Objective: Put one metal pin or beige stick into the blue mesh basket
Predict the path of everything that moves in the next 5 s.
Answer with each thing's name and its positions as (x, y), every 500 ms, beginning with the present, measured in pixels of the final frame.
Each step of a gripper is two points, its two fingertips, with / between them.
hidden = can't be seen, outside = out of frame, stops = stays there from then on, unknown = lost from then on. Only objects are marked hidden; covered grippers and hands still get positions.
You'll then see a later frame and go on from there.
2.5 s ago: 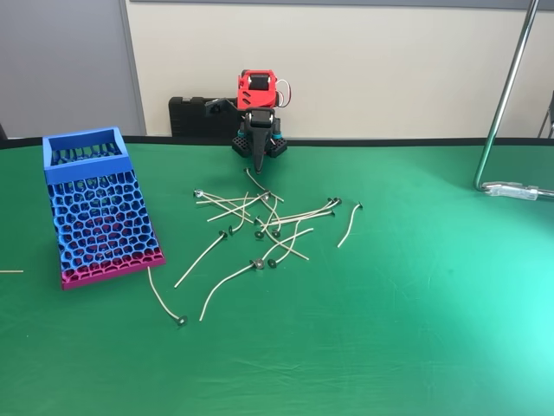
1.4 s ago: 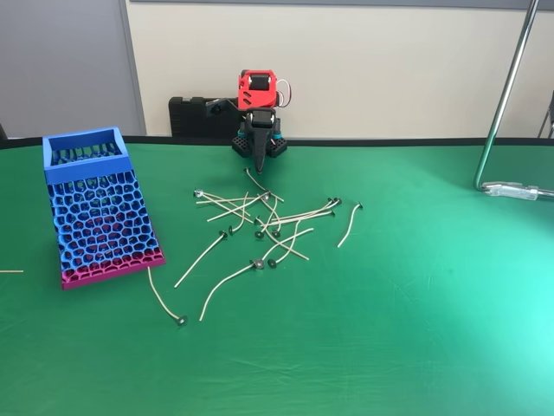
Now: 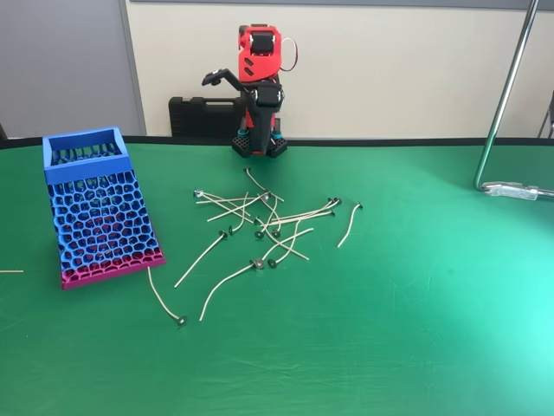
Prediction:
beige wick with metal base: (268, 218) (268, 218) (268, 218) (268, 218) (268, 218) (268, 218) (268, 218) (268, 218) (270, 213) (239, 174) (187, 114)
gripper: (264, 156)/(264, 156) (248, 163)/(248, 163) (240, 175)/(240, 175) (254, 200)/(254, 200) (259, 212)/(256, 218) (259, 223)/(257, 229) (262, 230)/(260, 236) (262, 235)/(261, 239) (262, 230)/(262, 230) (249, 174)/(249, 174) (215, 64)/(215, 64)

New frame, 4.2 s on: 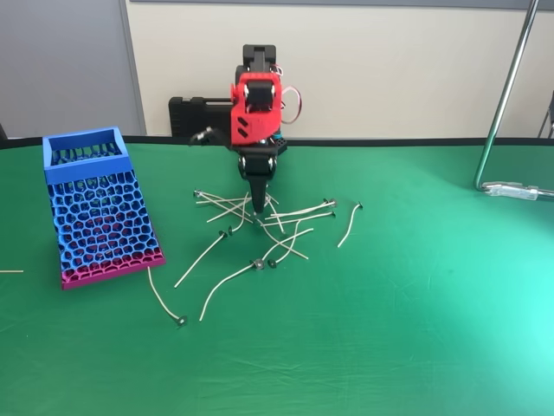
beige wick with metal base: (271, 211) (218, 150) (166, 90) (111, 48) (63, 77) (69, 91) (78, 139) hidden hidden hidden hidden
gripper: (260, 213)/(260, 213) (237, 136)/(237, 136) (194, 27)/(194, 27) outside (57, 36)/(57, 36) (65, 51)/(65, 51) (66, 93)/(48, 50) (88, 52)/(88, 49) (190, 75)/(190, 75) (239, 138)/(239, 138) (249, 165)/(249, 165)

